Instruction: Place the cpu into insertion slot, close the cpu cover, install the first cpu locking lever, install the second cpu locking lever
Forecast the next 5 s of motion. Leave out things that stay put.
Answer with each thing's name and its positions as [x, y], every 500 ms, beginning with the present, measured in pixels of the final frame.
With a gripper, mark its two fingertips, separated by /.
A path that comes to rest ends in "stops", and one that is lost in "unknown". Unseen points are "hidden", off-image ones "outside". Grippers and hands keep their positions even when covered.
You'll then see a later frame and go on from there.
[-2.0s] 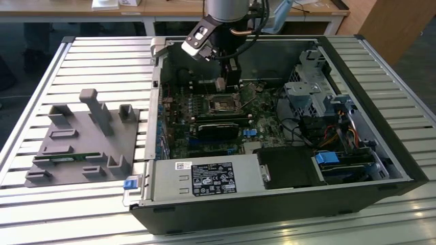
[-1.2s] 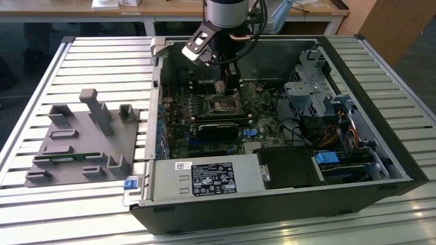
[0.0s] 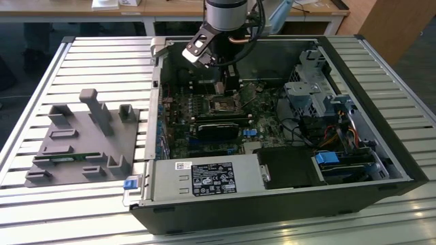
silver CPU chip: [224, 88] [224, 89] [223, 91] [223, 94] [223, 96] [223, 96] [223, 97] [223, 97] stops
gripper: [228, 99]/[225, 87] [227, 100]/[224, 88] [227, 102]/[224, 90] [226, 104]/[224, 92] [226, 107]/[224, 95] [226, 108]/[223, 96] stops

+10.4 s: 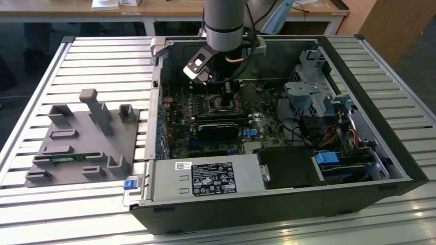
gripper: [225, 109]/[224, 100] [225, 107]/[225, 103] [225, 104]/[225, 104] [225, 104]/[225, 104] [225, 103]/[225, 103] stops

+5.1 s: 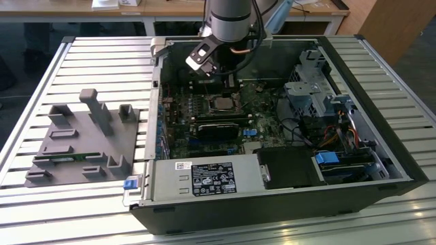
gripper: [226, 100]/[226, 100] [226, 98]/[226, 98] [226, 94]/[226, 94] [227, 90]/[227, 90] [227, 91]/[227, 91] [227, 93]/[227, 92] [229, 92]/[229, 92] [233, 92]/[233, 92] [235, 92]/[235, 92] [237, 92]/[237, 92] [240, 92]/[240, 91]

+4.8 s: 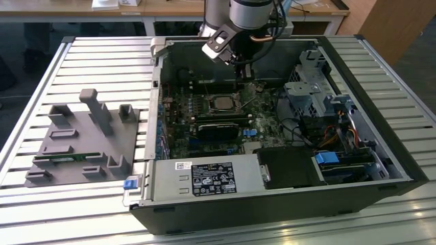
gripper: [239, 92]/[239, 92] [241, 91]/[241, 91] [243, 91]/[243, 90] [245, 90]/[245, 90] [247, 90]/[247, 90] [249, 90]/[249, 90] [252, 90]/[252, 90] [255, 90]/[255, 90] [257, 90]/[257, 90] [259, 90]/[259, 90] [260, 90]/[260, 90]

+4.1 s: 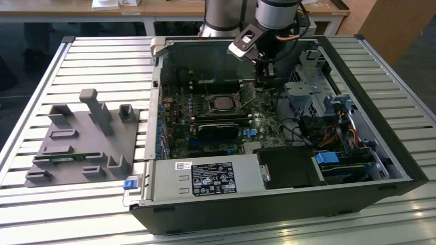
metal CPU cover frame: [247, 95] [247, 95] [247, 95] [247, 95] [246, 94] [246, 94] [245, 94] [243, 93] [241, 92] [239, 92] [237, 92]
gripper: [257, 90]/[257, 90] [259, 90]/[259, 90] [261, 90]/[261, 90] [261, 91]/[261, 91] [260, 93]/[260, 93] [258, 94]/[258, 93] [255, 94]/[255, 94] [252, 94]/[252, 94] [249, 94]/[249, 94] [246, 95]/[246, 95] [243, 95]/[243, 95]

